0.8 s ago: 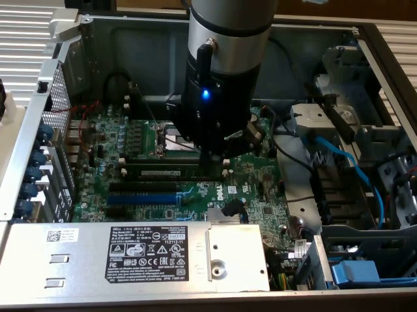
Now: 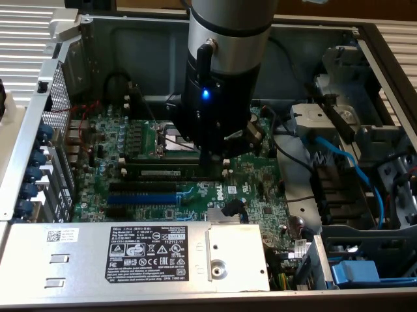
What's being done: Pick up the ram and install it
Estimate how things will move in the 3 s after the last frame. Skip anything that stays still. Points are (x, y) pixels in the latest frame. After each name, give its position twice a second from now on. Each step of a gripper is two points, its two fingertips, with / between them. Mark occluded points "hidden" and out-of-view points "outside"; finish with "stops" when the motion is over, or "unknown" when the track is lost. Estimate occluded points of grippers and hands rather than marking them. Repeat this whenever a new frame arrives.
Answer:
gripper: (207, 166)/(207, 165) (208, 162)/(207, 162) (208, 157)/(208, 157) (207, 155)/(207, 155) (204, 150)/(204, 150) (200, 143)/(199, 143) (197, 142)/(197, 142)

